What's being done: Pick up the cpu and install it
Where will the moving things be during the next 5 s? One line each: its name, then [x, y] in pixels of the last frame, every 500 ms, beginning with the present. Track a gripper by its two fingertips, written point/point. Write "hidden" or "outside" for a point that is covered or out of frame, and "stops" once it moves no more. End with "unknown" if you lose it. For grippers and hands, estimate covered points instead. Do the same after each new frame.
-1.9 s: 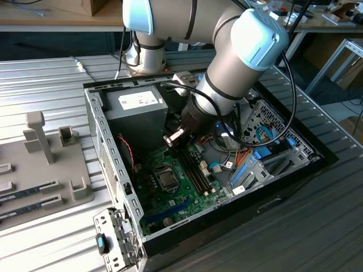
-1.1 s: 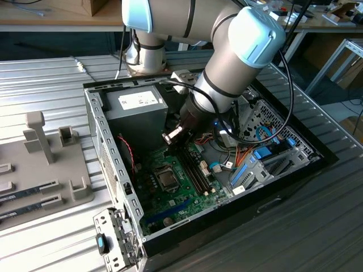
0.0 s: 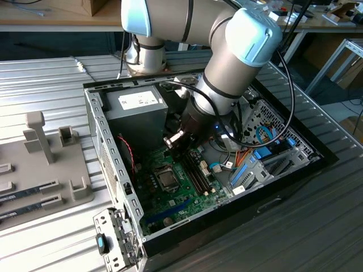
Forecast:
gripper: [177, 159]/[175, 160] [180, 163]/[178, 163] [181, 166]/[179, 166] [182, 168]/[180, 169] [183, 173]/[181, 173] [183, 177]/[181, 178] [184, 180]/[182, 181] [186, 180]/[180, 182] [189, 179]/[177, 183] stops

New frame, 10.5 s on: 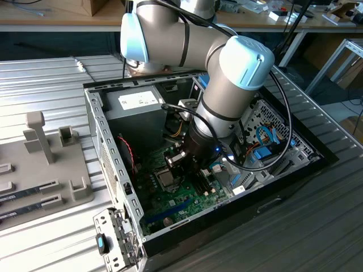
metal CPU socket lever: [179, 181] [178, 179] [178, 179] [178, 179] [178, 178] [178, 177] [177, 176] [177, 175] [176, 174] [175, 171] [174, 169]
gripper: [186, 180]/[177, 183] [184, 181]/[179, 182] [183, 181]/[180, 182] [183, 181]/[180, 182] [183, 180]/[180, 181] [183, 179]/[179, 180] [182, 176]/[179, 177] [182, 175]/[179, 176] [181, 172]/[178, 173] [180, 169]/[177, 170] [179, 166]/[175, 167]

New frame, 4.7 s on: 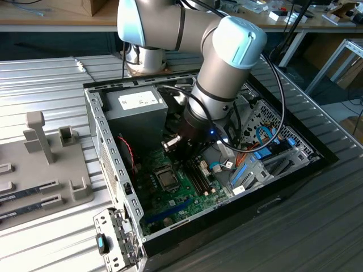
metal CPU socket lever: [175, 170] [174, 168] [173, 166] [172, 163] stops
gripper: [179, 168]/[176, 169] [178, 165]/[175, 165] [176, 161]/[173, 162] [173, 154]/[170, 155] [171, 149]/[168, 150] [171, 149]/[168, 150] [169, 149]/[169, 149] [170, 146]/[170, 146] [171, 144]/[171, 144] [172, 142]/[172, 142] [173, 142]/[173, 142]

